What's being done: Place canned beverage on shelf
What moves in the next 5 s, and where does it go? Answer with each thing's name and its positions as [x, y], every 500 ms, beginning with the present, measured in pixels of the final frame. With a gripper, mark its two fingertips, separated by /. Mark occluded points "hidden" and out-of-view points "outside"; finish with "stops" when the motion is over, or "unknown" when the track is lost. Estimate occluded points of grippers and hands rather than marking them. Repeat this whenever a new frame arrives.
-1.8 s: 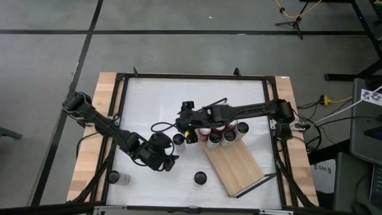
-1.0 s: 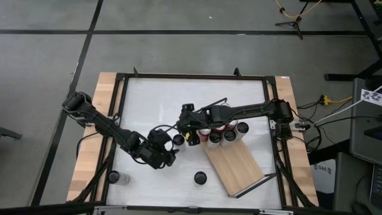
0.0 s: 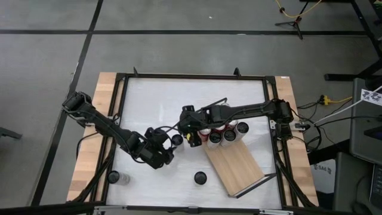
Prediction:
robot's left gripper: [168, 137]/[176, 147] [163, 139]/[171, 149] [164, 138]/[172, 147] [162, 133]/[172, 142] [163, 126]/[173, 135] [163, 122]/[173, 131] [159, 132]/[167, 141] [165, 140]/[173, 150] [166, 137]/[174, 146] [163, 136]/[172, 146] [162, 140]/[170, 150]

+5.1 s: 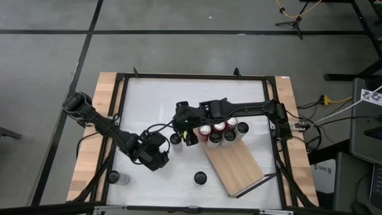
silver can with black top: [177, 142] [176, 142] hidden [177, 143] [177, 143] [185, 144] [213, 148] [240, 148] [254, 145] [253, 144] [249, 141]
robot's left gripper: [161, 141]/[169, 152] [152, 139]/[159, 150] [150, 139]/[156, 150] [148, 141]/[154, 153] [148, 142]/[153, 154] [148, 141]/[154, 154] [149, 140]/[155, 152] [147, 143]/[153, 155] stops
robot's right gripper: [178, 135]/[174, 118] [173, 148]/[170, 131] [172, 148]/[170, 132] [174, 148]/[173, 132] [175, 146]/[174, 134] [182, 147]/[181, 135] [211, 146]/[208, 133] [242, 153]/[239, 139] [259, 146]/[257, 134] [255, 146]/[254, 135] [250, 146]/[249, 135]

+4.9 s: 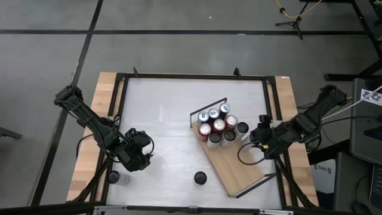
robot's left gripper: [147, 143]/[153, 155] [147, 143]/[153, 155] [147, 143]/[153, 155] [147, 143]/[153, 155] [147, 143]/[153, 155] [147, 143]/[153, 155] [147, 143]/[153, 155] [149, 143]/[154, 155] [158, 137]/[165, 148] [163, 133]/[171, 142] [174, 136]/[178, 150]
robot's right gripper: [252, 145]/[251, 134] [250, 148]/[249, 136] [250, 150]/[248, 137] [250, 150]/[248, 137] [248, 152]/[246, 139] [248, 152]/[246, 139] [249, 152]/[246, 138] [249, 147]/[247, 133] [247, 149]/[244, 134] [244, 155]/[238, 140] [218, 168]/[216, 152]

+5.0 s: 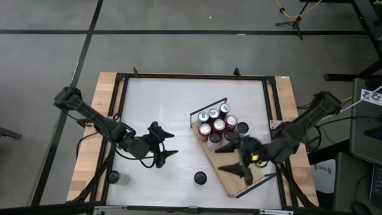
robot's left gripper: [174, 136]/[178, 150] [180, 141]/[183, 156] [188, 147]/[191, 161] [190, 151]/[194, 164] [190, 150]/[194, 163] [189, 150]/[194, 163] [191, 153]/[196, 166] [191, 156]/[195, 169] [189, 160]/[192, 173] [187, 164]/[189, 178] [186, 162]/[189, 176]
robot's right gripper: [218, 168]/[216, 152] [215, 184]/[212, 171] [221, 193]/[217, 180] [221, 201]/[218, 188] [214, 201]/[213, 187] [211, 197]/[210, 183] [207, 199]/[207, 186] [202, 192]/[204, 180] [202, 191]/[203, 178] [199, 187]/[202, 175] [203, 195]/[204, 182]

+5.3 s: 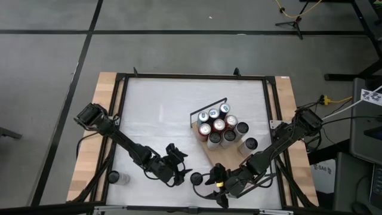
robot's left gripper: [188, 157]/[192, 170] [191, 157]/[195, 170] [190, 159]/[193, 173] [186, 164]/[189, 178] [185, 167]/[187, 181] [183, 165]/[185, 179] [186, 157]/[190, 170] [189, 154]/[193, 167] [189, 156]/[193, 169] [188, 158]/[192, 171] [185, 160]/[189, 173]
robot's right gripper: [204, 197]/[205, 184] [203, 199]/[203, 186] [200, 196]/[201, 183] [199, 194]/[200, 181] [196, 188]/[199, 175] [200, 189]/[202, 176] [206, 197]/[207, 184] [205, 197]/[206, 185] [202, 198]/[202, 185] [199, 193]/[201, 180] [196, 186]/[198, 174]

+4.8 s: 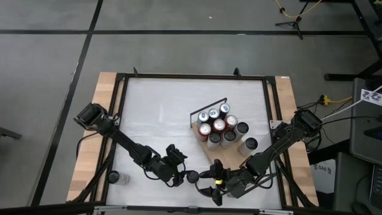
robot's right gripper: [197, 189]/[199, 176] [197, 187]/[198, 174] [201, 184]/[203, 170] [195, 185]/[196, 169] [191, 189]/[193, 173] [190, 186]/[193, 171] [191, 187]/[193, 172] [192, 185]/[194, 171] [192, 186]/[194, 171] [190, 186]/[192, 172] [188, 185]/[190, 172]

